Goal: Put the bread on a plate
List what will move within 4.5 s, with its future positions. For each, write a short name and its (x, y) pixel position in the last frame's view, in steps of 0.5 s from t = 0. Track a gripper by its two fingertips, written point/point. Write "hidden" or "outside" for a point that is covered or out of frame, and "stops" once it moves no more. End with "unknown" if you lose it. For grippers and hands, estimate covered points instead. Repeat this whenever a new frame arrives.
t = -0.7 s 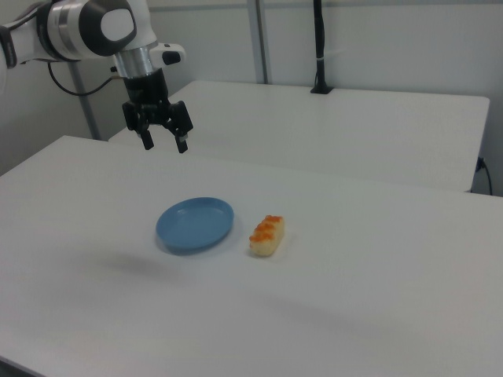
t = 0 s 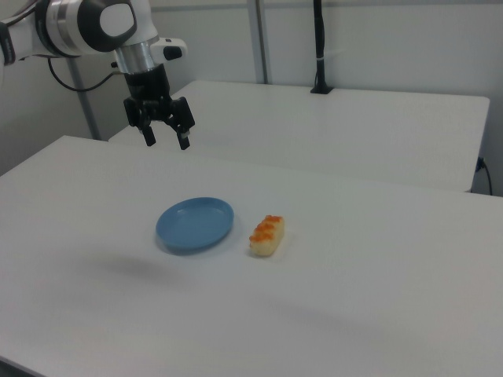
bread with orange top: (267, 236) (267, 236) (267, 236) (267, 236) (261, 232) (237, 216) (214, 202) (208, 208) (202, 214) (196, 220)
gripper: (186, 149)/(155, 146) (197, 151)/(165, 149) (256, 187)/(223, 182) (285, 234)/(254, 228) (285, 241)/(257, 235) (277, 233)/(263, 230) (218, 206)/(205, 204) (200, 217)/(186, 215) (204, 198)/(176, 193) (183, 145)/(153, 140)

